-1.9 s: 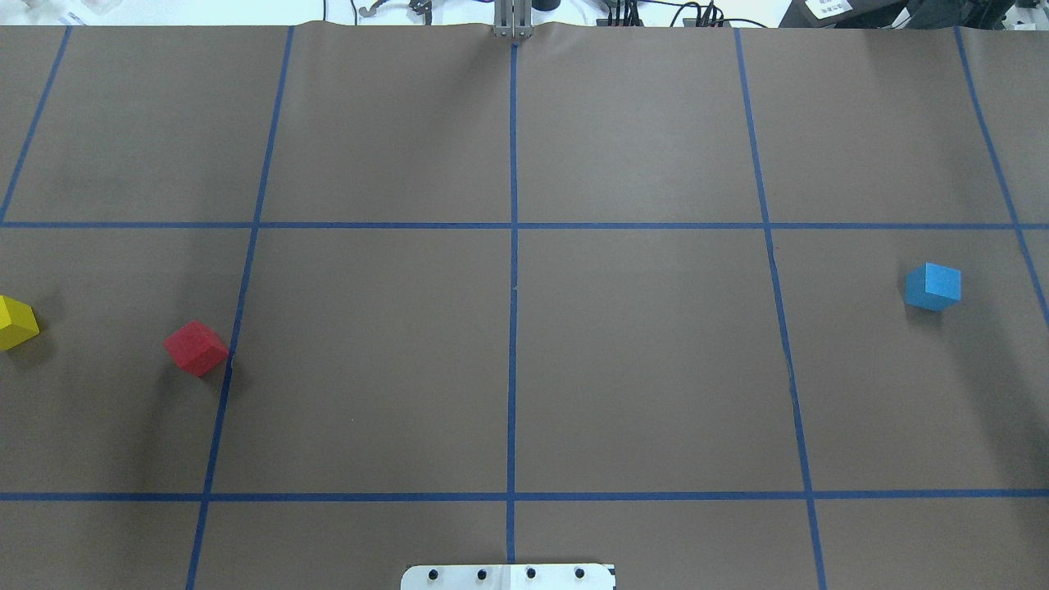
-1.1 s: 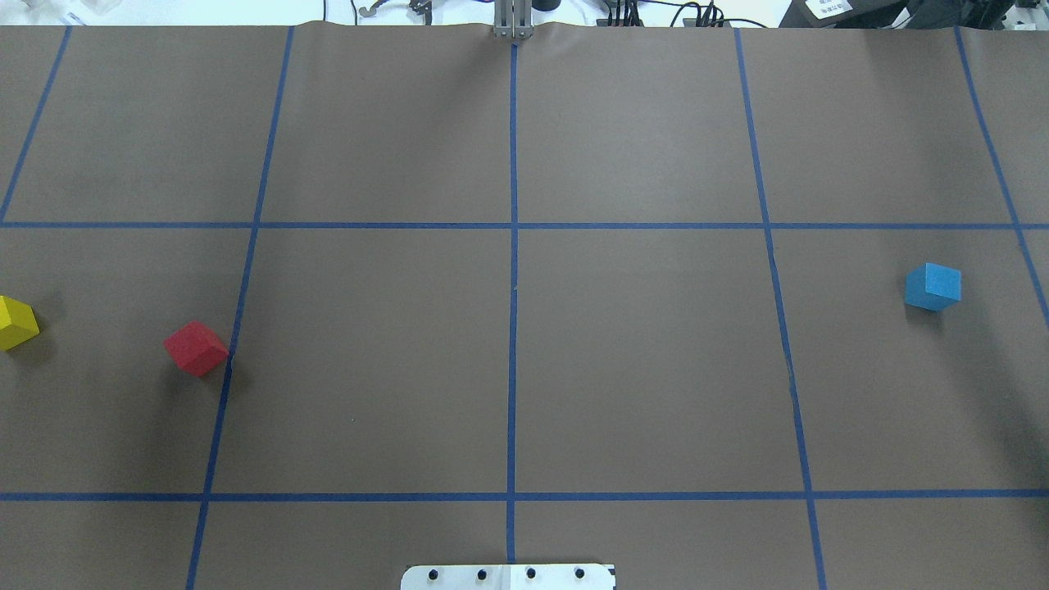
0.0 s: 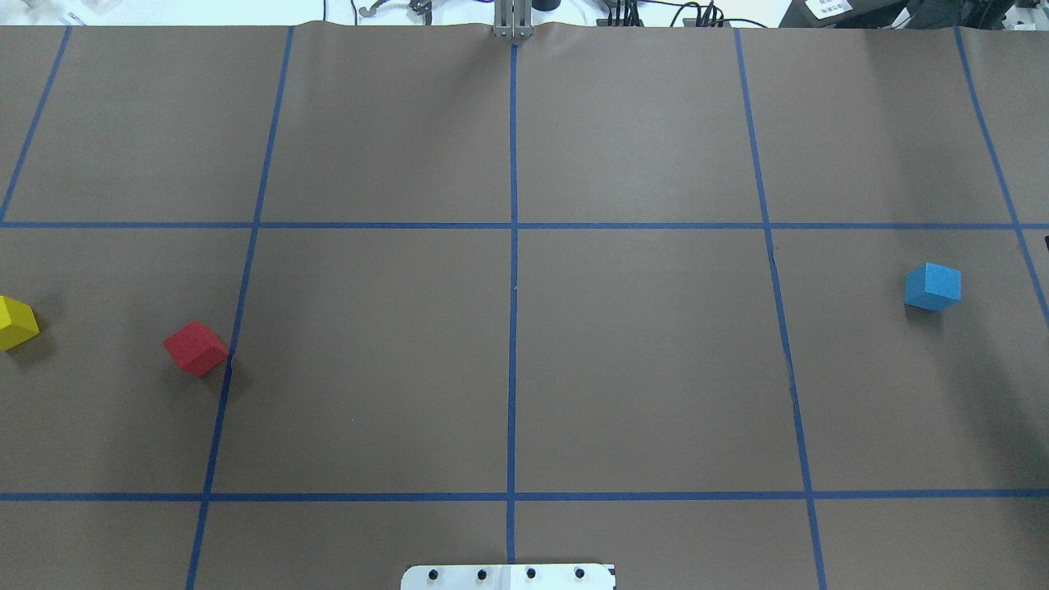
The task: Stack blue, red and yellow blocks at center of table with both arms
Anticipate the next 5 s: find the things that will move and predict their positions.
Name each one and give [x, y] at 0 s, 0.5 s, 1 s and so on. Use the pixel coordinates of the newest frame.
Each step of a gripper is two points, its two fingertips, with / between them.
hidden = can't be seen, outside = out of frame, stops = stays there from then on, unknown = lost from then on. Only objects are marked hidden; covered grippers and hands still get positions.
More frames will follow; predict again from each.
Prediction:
blue block: [933, 287] [933, 287] [933, 287] [933, 287] [927, 283] [873, 248] [756, 216] [612, 231] [537, 255] [516, 267] [516, 268]
robot's right gripper: outside [961, 269]/[1027, 273] [913, 274]/[978, 277] [908, 271]/[971, 273] [907, 284]/[948, 284] [856, 252]/[891, 252] [729, 211]/[764, 209] [591, 229]/[626, 226] [511, 257]/[545, 254] [494, 270]/[528, 268] [495, 269]/[534, 267]

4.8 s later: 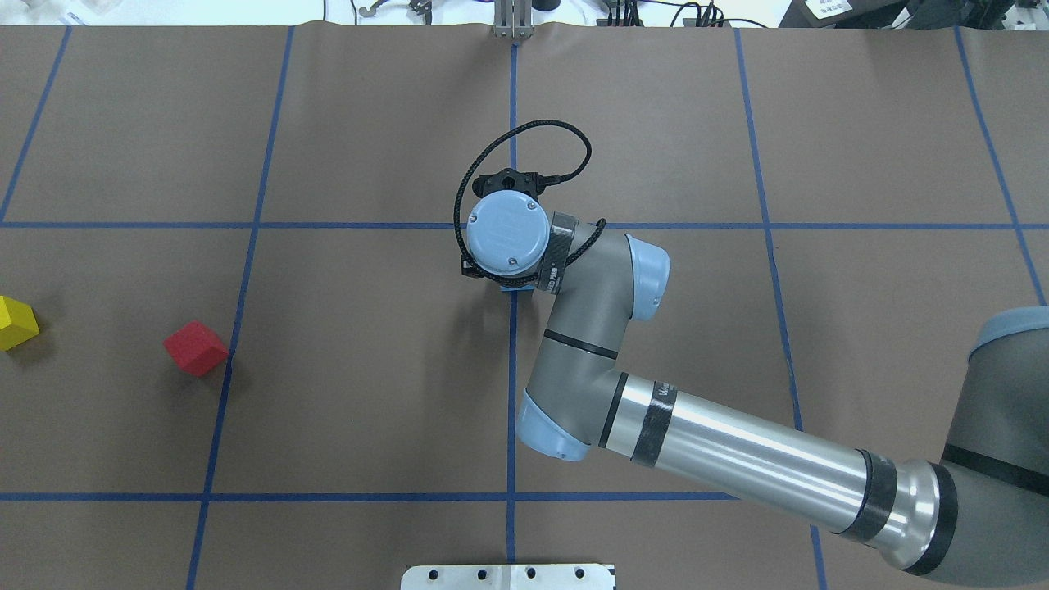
red block: [195, 347] [195, 347] [195, 347] [195, 347] [195, 347] [196, 347] [198, 347] [202, 345] [205, 344] [226, 304] [300, 253]
robot's left gripper: outside outside outside outside/[41, 159] [170, 224]/[215, 252] [192, 298]/[232, 335] [177, 318]/[215, 356] [186, 325]/[224, 362] [203, 336]/[224, 358] [222, 296]/[247, 314] [290, 249]/[325, 254]
robot's right gripper: [498, 271]/[533, 269] [478, 253]/[538, 251] [525, 167]/[587, 166] [661, 121]/[722, 114] [824, 127]/[880, 108] [919, 138]/[972, 114] [925, 141]/[979, 117] [930, 147]/[984, 123] [931, 148]/[985, 124] [943, 162]/[998, 140] [1009, 182]/outside

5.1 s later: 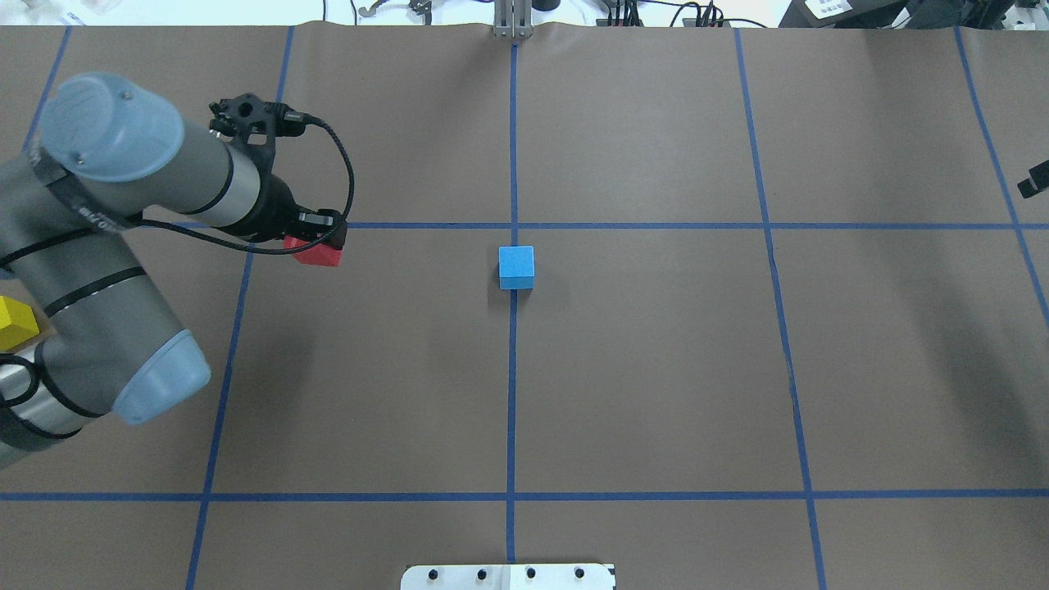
red block: [315, 244] [408, 230] [476, 226] [496, 238] [513, 249] stops
robot's left gripper: [306, 241]/[342, 245] [399, 212]/[438, 213] [480, 225]/[519, 225] [499, 246]/[535, 247] [499, 252]/[535, 251] stops
robot's right gripper: [1025, 190]/outside outside stops

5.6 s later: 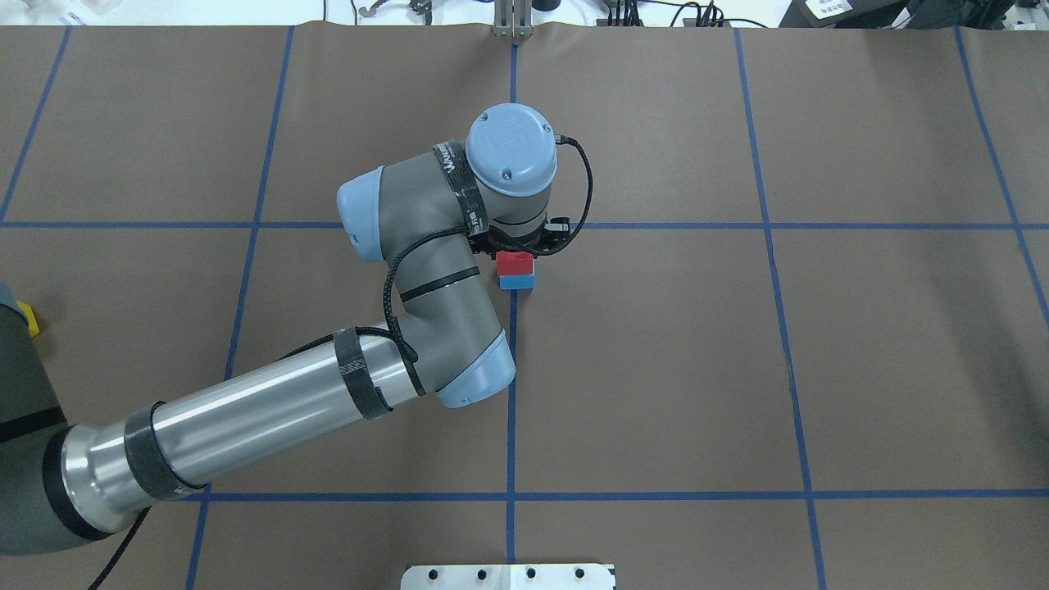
yellow block: [11, 323] [11, 323] [11, 323] [11, 323] [11, 323] [11, 323] [11, 323] [11, 323] [11, 323] [11, 323] [70, 290]
robot's left gripper: [501, 256]/[537, 255] [492, 250]/[549, 250] [489, 232]/[552, 234] [364, 200]/[429, 213] [134, 189]/[191, 222] outside/[21, 291] outside/[5, 322] outside/[10, 334] outside/[24, 327] [5, 300]/[34, 338] [21, 312]/[41, 338]

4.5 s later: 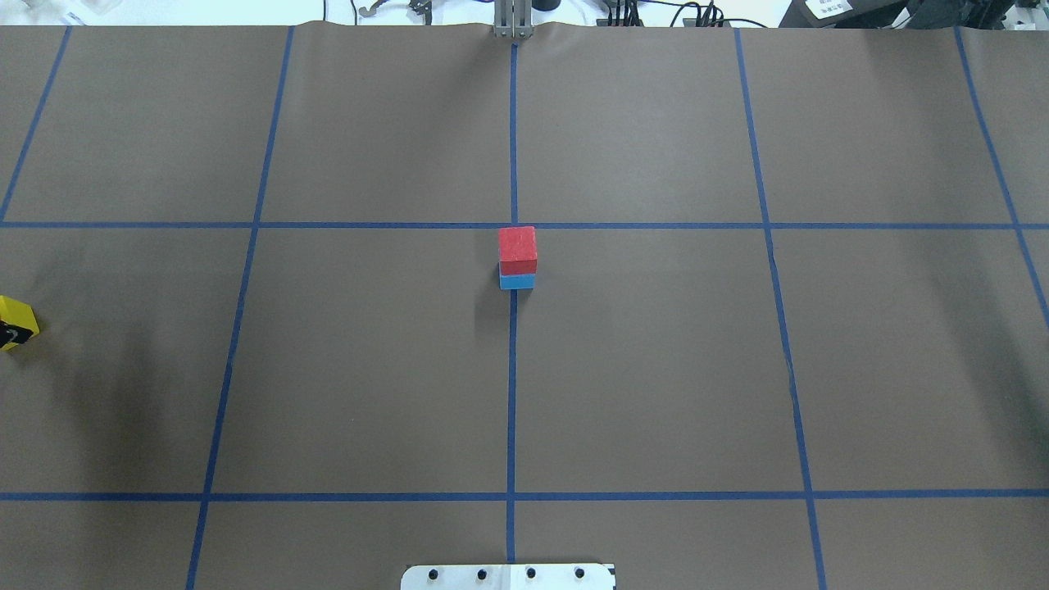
yellow block: [11, 323] [75, 287] [139, 251] [203, 216] [360, 220] [507, 220] [510, 225] [514, 229] stops
robot's left gripper: [6, 301]/[35, 339] [23, 312]/[43, 337] [90, 270]/[110, 287] [203, 207]/[231, 214] [350, 215]/[386, 218] [493, 215]/[532, 214] [511, 224]/[548, 224] [503, 227]/[541, 227] stops

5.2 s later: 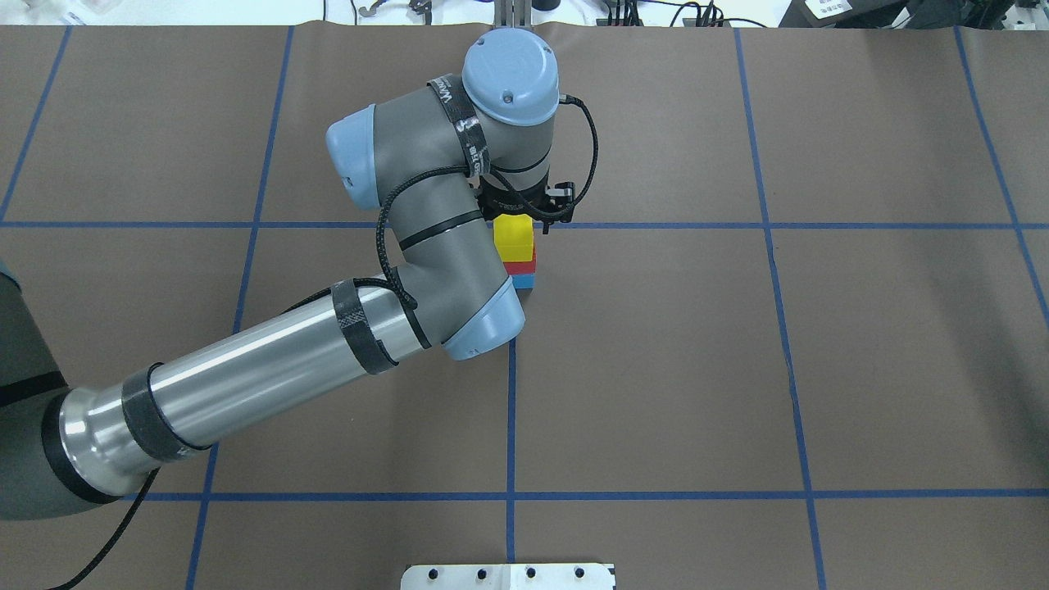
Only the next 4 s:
robot's left gripper: [493, 230]/[544, 231] [494, 223]/[561, 224] [381, 210]/[453, 223] [118, 166]/[184, 197] outside outside outside stops

